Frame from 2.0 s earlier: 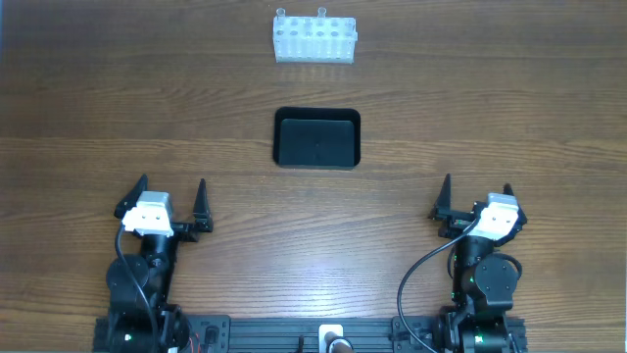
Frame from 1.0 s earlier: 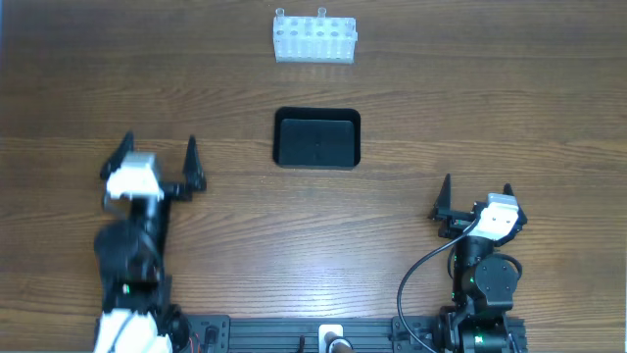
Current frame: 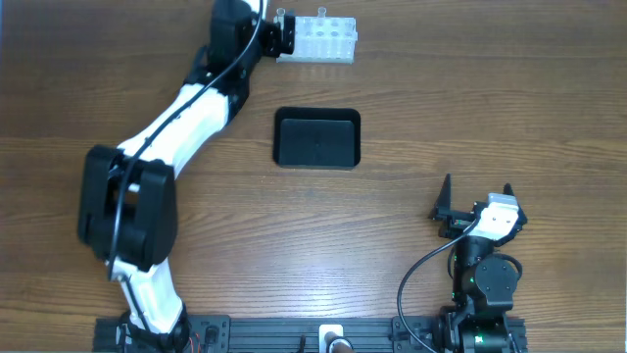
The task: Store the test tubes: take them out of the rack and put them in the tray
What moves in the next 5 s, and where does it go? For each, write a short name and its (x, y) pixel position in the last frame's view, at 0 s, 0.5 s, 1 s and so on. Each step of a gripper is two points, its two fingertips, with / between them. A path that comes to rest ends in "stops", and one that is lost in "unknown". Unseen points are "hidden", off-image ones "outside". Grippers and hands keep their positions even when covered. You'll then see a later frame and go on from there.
clear test tube: (282, 30) hidden hidden hidden hidden hidden hidden hidden (300, 113) (292, 125) (289, 133)
left gripper: (235, 10)/(290, 12) (241, 10)/(293, 10) (252, 13)/(291, 13) (269, 18)/(289, 18) (275, 20)/(286, 20) (276, 20)/(285, 20) (275, 11)/(284, 11) (285, 45)/(294, 46) (298, 97)/(308, 100) (291, 109)/(301, 112) (289, 117)/(299, 120)

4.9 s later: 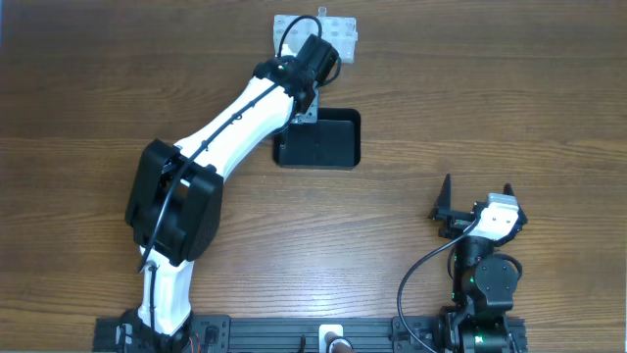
clear test tube: (309, 40) (309, 40) hidden hidden hidden hidden hidden hidden hidden hidden (302, 114)
left gripper: (289, 117)/(299, 120) (288, 120)/(299, 123) (286, 92)/(309, 94) (284, 47)/(325, 48) (283, 16)/(334, 16) (288, 24)/(324, 24) (298, 27)/(318, 27) (301, 27)/(315, 27) (303, 19)/(313, 19) (300, 26)/(310, 27) (296, 97)/(307, 96)

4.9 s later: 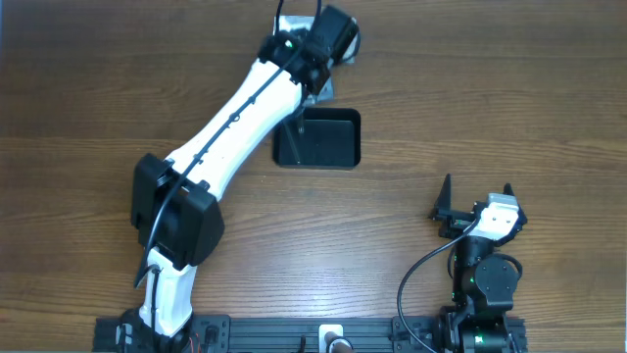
clear test tube: (302, 109) (302, 127) (303, 133) (304, 138) stops
left gripper: (297, 91)/(308, 91) (295, 112)/(305, 111) (295, 117)/(305, 116) (294, 123)/(306, 121) (294, 127)/(307, 125) outside outside outside (82, 106)/(157, 105) (109, 155)/(175, 155) (116, 167)/(179, 168)

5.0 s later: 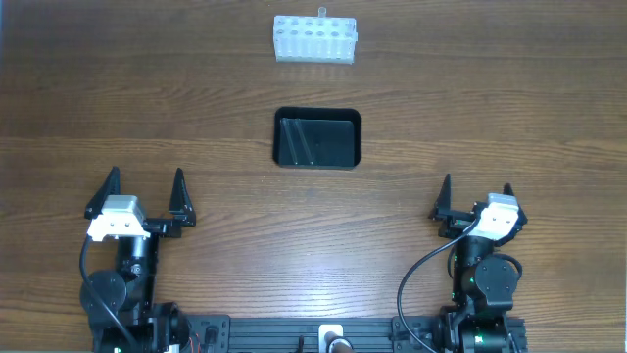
right gripper: (448, 174)/(507, 183) (456, 170)/(515, 181) (415, 122)/(474, 129) (374, 74)/(432, 76) (333, 25)/(390, 24) (316, 20)/(374, 18) (299, 14)/(357, 12) (297, 12)/(346, 10) (309, 15)/(335, 14) (317, 16)/(329, 16) (319, 16)/(329, 16)

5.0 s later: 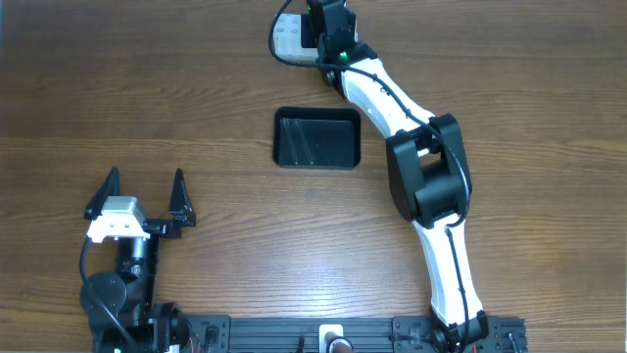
clear test tube: hidden hidden (332, 59) (325, 97) (318, 128) (318, 138) (320, 140) (328, 140) (345, 139) stops
right gripper: (319, 16)/(329, 16) (322, 1)/(332, 1) (327, 42)/(338, 42) (322, 80)/(332, 80) (315, 110)/(325, 111) (316, 119)/(326, 121) (318, 121)/(329, 123) (309, 112)/(345, 118) (319, 36)/(376, 39) (324, 19)/(383, 19) (338, 25)/(371, 25)

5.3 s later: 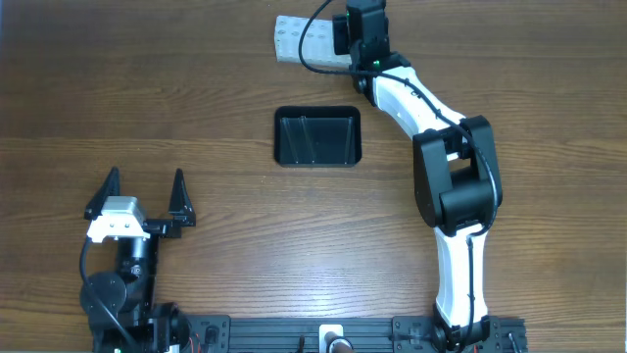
clear test tube: hidden hidden hidden hidden hidden (356, 47) (334, 96) (325, 127) (324, 136) stops
right gripper: (346, 28)/(363, 28) (350, 28)/(360, 28) (350, 28)/(360, 28) (350, 28)/(360, 28) (355, 20)/(365, 20) (353, 28)/(363, 29) (332, 78)/(342, 80) (322, 109)/(332, 111) (321, 118)/(331, 120) (321, 121)/(334, 124) (321, 121)/(338, 124)

